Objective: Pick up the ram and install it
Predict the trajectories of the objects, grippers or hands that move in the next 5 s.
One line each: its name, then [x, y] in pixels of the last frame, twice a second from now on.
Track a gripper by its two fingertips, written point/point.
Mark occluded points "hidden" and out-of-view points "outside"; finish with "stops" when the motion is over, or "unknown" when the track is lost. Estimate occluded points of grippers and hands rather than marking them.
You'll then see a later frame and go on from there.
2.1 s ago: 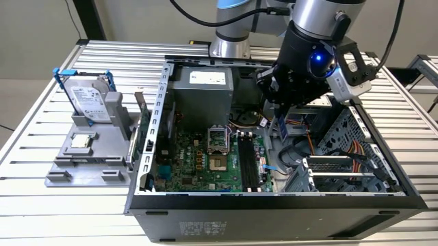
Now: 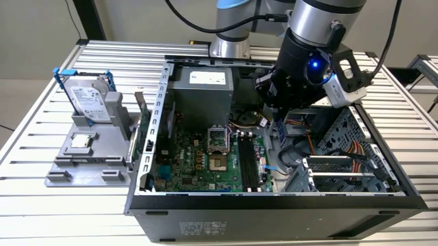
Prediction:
RAM stick: [280, 128] [280, 128] [280, 128] [279, 130] [279, 131] [278, 132] [277, 134] [277, 135] stops
gripper: [278, 119]/[278, 119] [278, 119]/[278, 119] [278, 119]/[278, 119] [277, 120]/[277, 120] [277, 121]/[277, 121] [276, 122]/[276, 122] [276, 123]/[276, 123] [276, 124]/[276, 124] [275, 126]/[275, 126] stops

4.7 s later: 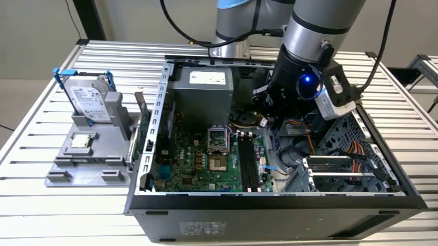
RAM stick: [276, 137] [275, 138] [274, 140] [272, 142] [272, 144] [271, 146] [270, 147] [269, 149] [268, 150] stops
gripper: [274, 128]/[274, 128] [274, 128]/[274, 128] [272, 130]/[272, 130] [271, 132]/[271, 132] [270, 134]/[270, 134] [269, 136]/[269, 136] [268, 138]/[268, 138] [268, 139]/[268, 139] [267, 140]/[267, 140] stops

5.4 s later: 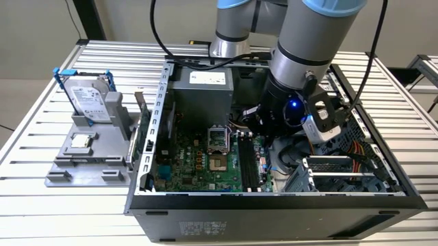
RAM stick: [267, 153] [267, 153] [266, 154] [266, 155] [266, 156] [265, 158] [264, 159] [264, 160] stops
gripper: [265, 144]/[265, 144] [265, 145]/[265, 145] [265, 145]/[265, 145] [265, 146]/[265, 146] [265, 147]/[265, 147] [264, 149]/[264, 149] [263, 150]/[263, 150] [263, 151]/[263, 151] stops

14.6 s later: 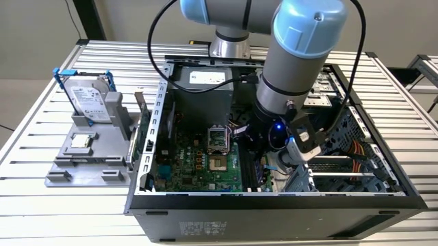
gripper: [256, 158]/[256, 158] [256, 159]/[256, 159] [256, 159]/[256, 159] [276, 157]/[238, 156] [276, 157]/[238, 156] [276, 157]/[238, 156] [276, 157]/[238, 156] [256, 159]/[256, 159] stops

